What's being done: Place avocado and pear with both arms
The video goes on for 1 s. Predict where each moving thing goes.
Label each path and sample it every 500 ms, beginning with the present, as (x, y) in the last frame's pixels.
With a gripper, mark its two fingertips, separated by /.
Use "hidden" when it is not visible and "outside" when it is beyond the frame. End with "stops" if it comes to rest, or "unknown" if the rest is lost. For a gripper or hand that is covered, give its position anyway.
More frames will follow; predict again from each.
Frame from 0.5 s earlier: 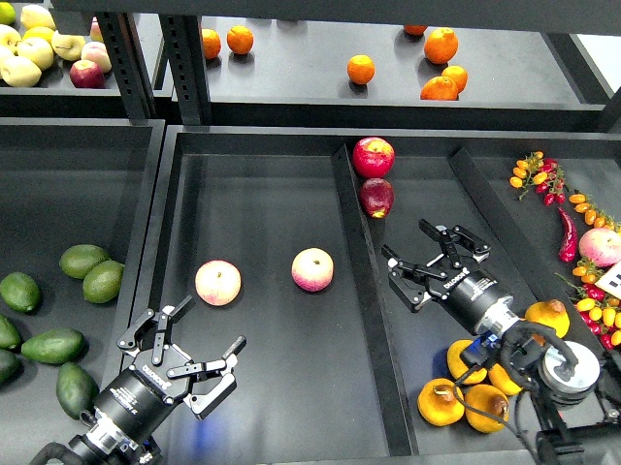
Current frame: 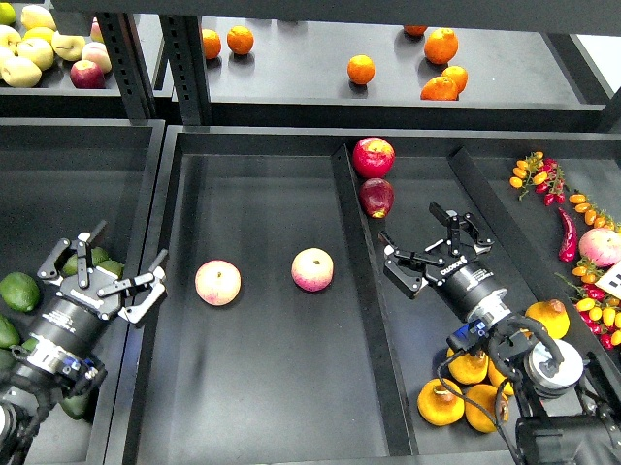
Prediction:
robot's left gripper: (116, 216)/(170, 245) (117, 192)/(171, 222) (127, 227)/(179, 258)
robot's right gripper: (435, 207)/(389, 230) (438, 182)/(389, 205) (452, 189)/(403, 206)

